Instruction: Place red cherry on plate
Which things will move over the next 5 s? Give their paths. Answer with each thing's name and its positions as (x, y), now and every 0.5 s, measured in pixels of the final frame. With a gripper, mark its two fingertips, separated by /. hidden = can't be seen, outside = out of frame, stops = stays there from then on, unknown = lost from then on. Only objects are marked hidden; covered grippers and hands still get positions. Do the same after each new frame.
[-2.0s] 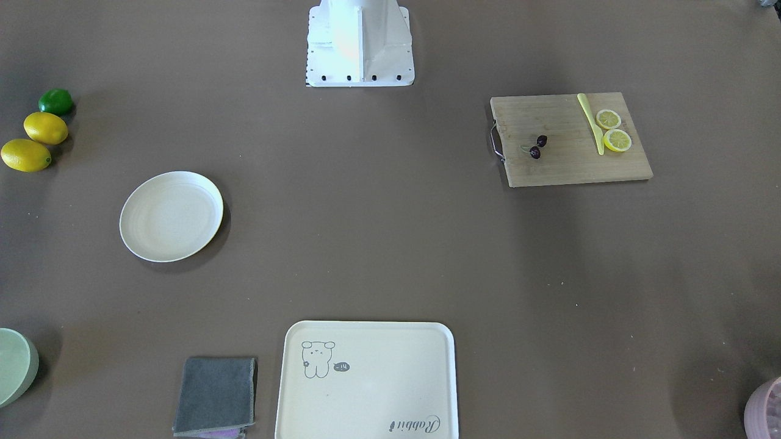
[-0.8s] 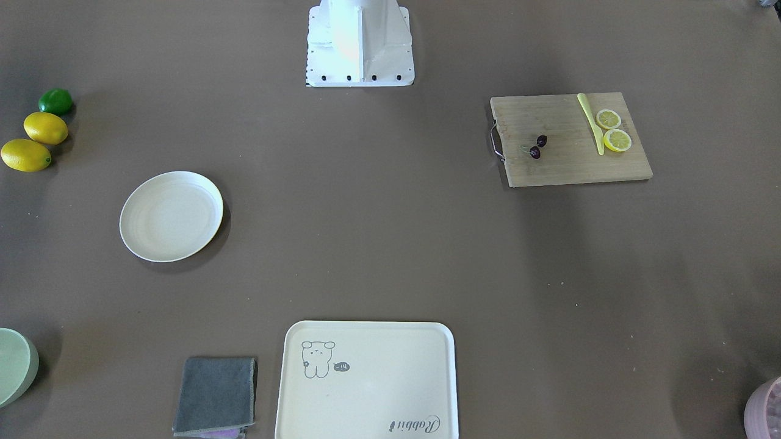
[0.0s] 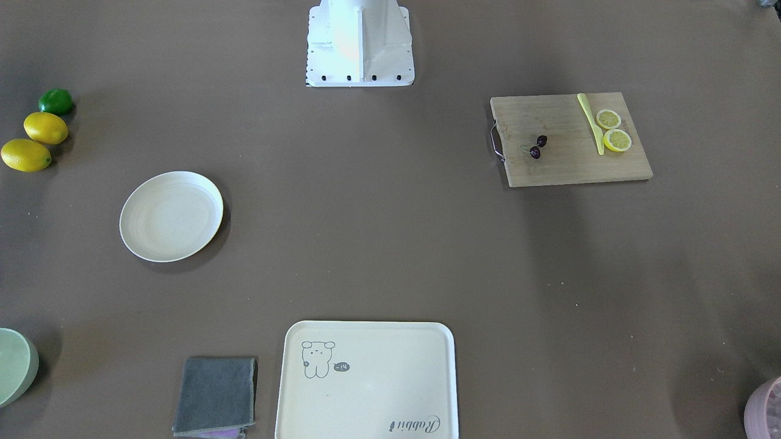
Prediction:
round white plate: (172, 216) (172, 216) (172, 216) (172, 216) (172, 216) (172, 216) (172, 216) (172, 216) (172, 216) (172, 216) (213, 213)
robot's left gripper: outside outside outside outside outside outside outside/(780, 133) outside/(779, 134) outside/(779, 135) outside/(779, 135) outside/(773, 137)
robot's right gripper: outside outside outside outside outside (40, 185)/outside (97, 210)/(56, 215) (122, 219)/(86, 224) (133, 219)/(101, 224) (132, 218)/(115, 221) (134, 219)/(131, 220)

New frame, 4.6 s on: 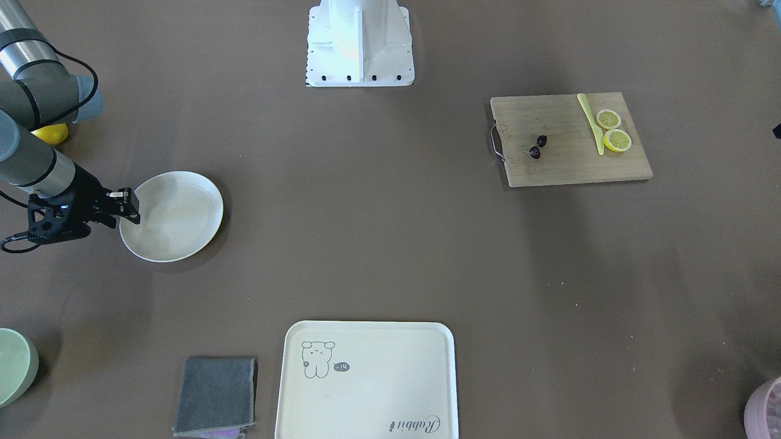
round white plate: (172, 216) (225, 212) (277, 208) (322, 195) (354, 179) (359, 172) (365, 166) stops
pair of dark red cherries: (537, 148) (537, 148) (537, 148) (537, 148) (537, 148) (537, 148) (537, 148) (512, 148) (461, 148) (411, 148) (380, 150)
robot's left gripper: outside/(779, 135) outside/(760, 138) (712, 134)/(670, 133) (624, 143)/(584, 138) (567, 158)/(530, 152) (552, 158)/(524, 154) (542, 157)/(530, 155) (533, 155)/(527, 154) (461, 158)/(455, 157) (393, 154)/(387, 153) (365, 163)/(359, 162)
robot's right gripper: (131, 218)/(116, 221) (148, 220)/(146, 220) (234, 208)/(232, 208) (292, 185)/(290, 185) (308, 174)/(306, 174) (316, 165)/(314, 165) (318, 161)/(317, 161) (326, 158)/(321, 158) (324, 151)/(298, 153) (256, 162)/(214, 167) (195, 165)/(149, 174)

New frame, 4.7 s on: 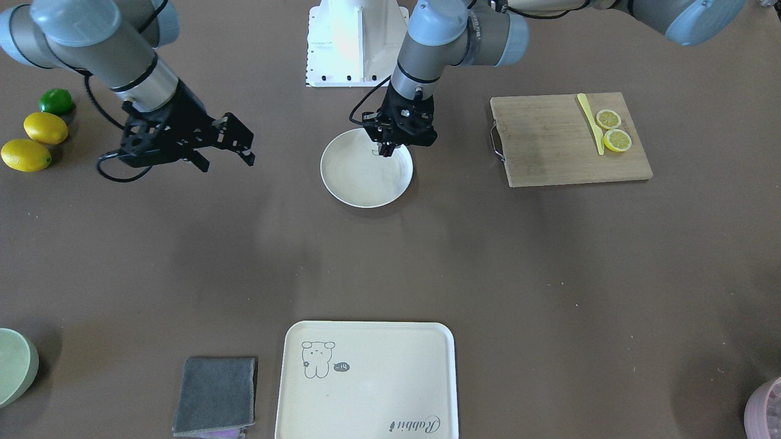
pair of dark red cherries: (386, 148) (374, 152) (362, 157) (354, 160) stops
robot's left gripper: (373, 157)/(366, 157) (359, 167)/(352, 166) (403, 169)/(363, 163) (517, 189)/(474, 181) (666, 179)/(620, 164) (756, 154)/(709, 142) outside/(739, 136) outside/(748, 136) stops
robot's right gripper: (218, 164)/(174, 172) (176, 164)/(131, 174) (138, 171)/(91, 181) (92, 186)/(42, 196) (29, 201)/outside outside outside outside outside outside outside

